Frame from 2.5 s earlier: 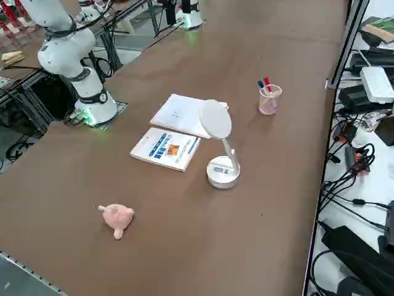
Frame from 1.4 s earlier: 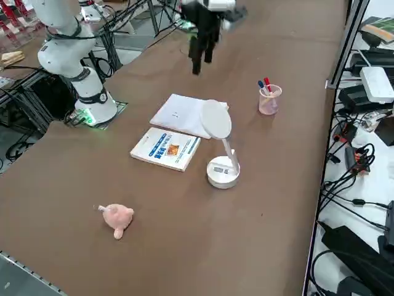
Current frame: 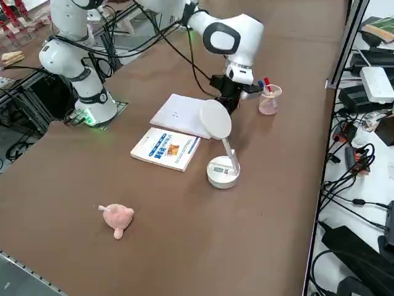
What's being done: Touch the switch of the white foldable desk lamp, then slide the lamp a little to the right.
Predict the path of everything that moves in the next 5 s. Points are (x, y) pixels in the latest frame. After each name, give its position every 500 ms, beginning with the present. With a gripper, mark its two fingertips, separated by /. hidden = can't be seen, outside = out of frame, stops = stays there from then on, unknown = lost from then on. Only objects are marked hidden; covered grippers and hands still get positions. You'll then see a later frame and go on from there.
gripper: (212, 129)/(225, 124) (212, 146)/(224, 140) (217, 150)/(228, 144) (220, 152)/(230, 146) (222, 154)/(232, 148) (226, 157)/(234, 149) (226, 161)/(233, 152) stops

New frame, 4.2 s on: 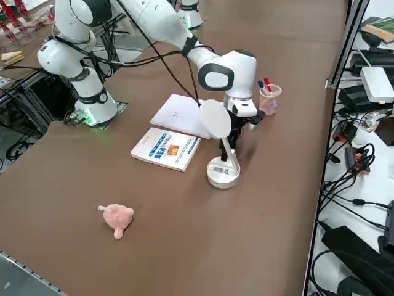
gripper: (224, 160)/(232, 150) (224, 160)/(232, 150) (227, 156)/(235, 146) (232, 140)/(238, 131) (237, 118)/(237, 115) (241, 118)/(231, 116) (244, 128)/(226, 126) (249, 136)/(227, 136) (248, 141)/(225, 140) (247, 150)/(223, 149) (244, 155)/(223, 153)

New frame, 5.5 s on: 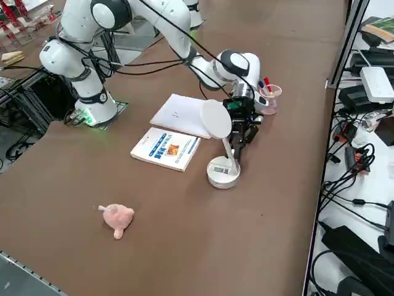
white foldable desk lamp: (220, 145) (219, 143) (209, 145) (189, 151) (169, 156) (164, 153) (162, 153) (161, 155) (164, 156) (168, 157) (171, 158)
gripper: (235, 158)/(231, 158) (237, 157)/(232, 156) (224, 161)/(220, 160) (195, 175)/(192, 173) (182, 178)/(180, 176) (174, 175)/(173, 173) (171, 177)/(170, 174) (170, 178)/(169, 176) (171, 179)/(170, 177) (174, 181)/(171, 174) (178, 179)/(174, 171)

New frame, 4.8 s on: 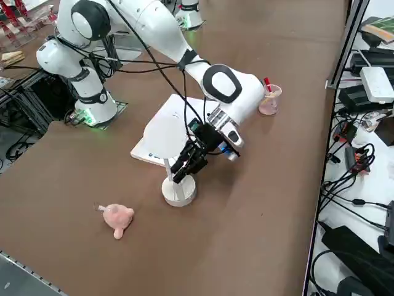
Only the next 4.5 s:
gripper: (175, 181)/(172, 173) (184, 176)/(180, 167) (207, 163)/(196, 153) (230, 131)/(216, 124) (231, 80)/(219, 74) (213, 42)/(206, 37) (182, 14)/(183, 8) (170, 0)/outside (183, 14)/(192, 3) (186, 29)/(199, 16)

